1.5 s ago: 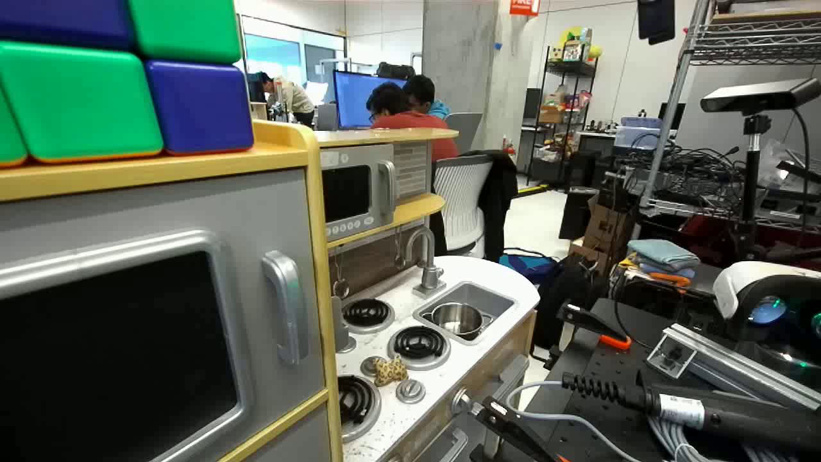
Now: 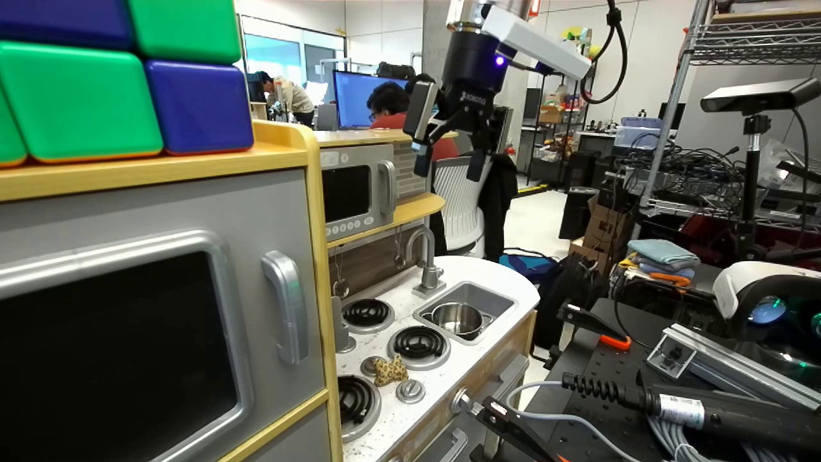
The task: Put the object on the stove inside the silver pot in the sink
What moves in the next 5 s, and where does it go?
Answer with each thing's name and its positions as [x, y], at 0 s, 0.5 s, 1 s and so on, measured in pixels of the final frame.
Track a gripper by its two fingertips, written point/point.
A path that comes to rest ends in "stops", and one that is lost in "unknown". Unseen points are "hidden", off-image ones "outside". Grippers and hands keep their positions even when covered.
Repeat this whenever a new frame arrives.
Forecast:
gripper: [471, 179]/[423, 175] [474, 205]/[426, 208] [451, 273]/[403, 284] [430, 304]/[383, 314] [427, 306]/[380, 316] [436, 328]/[391, 340] [416, 345]/[372, 356] [405, 356]/[362, 366] [388, 359]/[369, 362] [379, 345]/[378, 345] [401, 342]/[377, 344]

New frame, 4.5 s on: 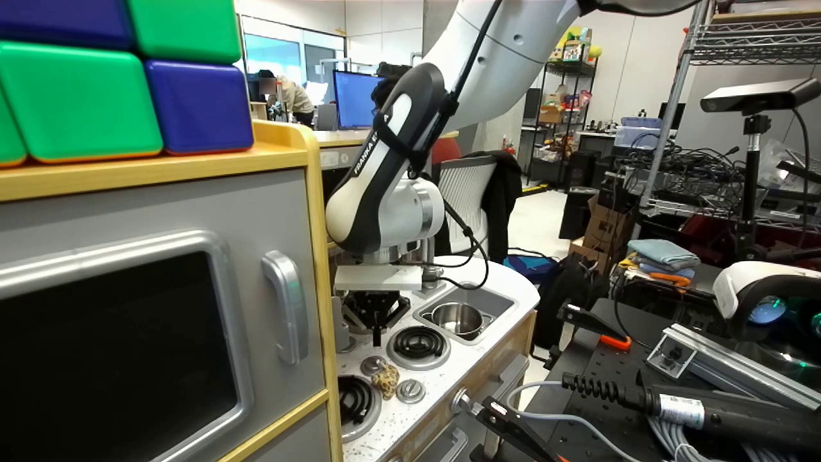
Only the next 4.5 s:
leopard-print plush toy: [386, 380] [387, 380] [389, 380] [391, 379] [398, 376] hidden hidden hidden hidden [462, 326]
gripper: [380, 343]/[379, 343] [402, 343]/[377, 345] [420, 351]/[373, 359] [431, 379]/[384, 391] [421, 390]/[390, 398] [415, 386]/[406, 389] [403, 321]/[401, 321] [440, 294]/[439, 294] [463, 295]/[453, 294] [461, 274]/[430, 271]

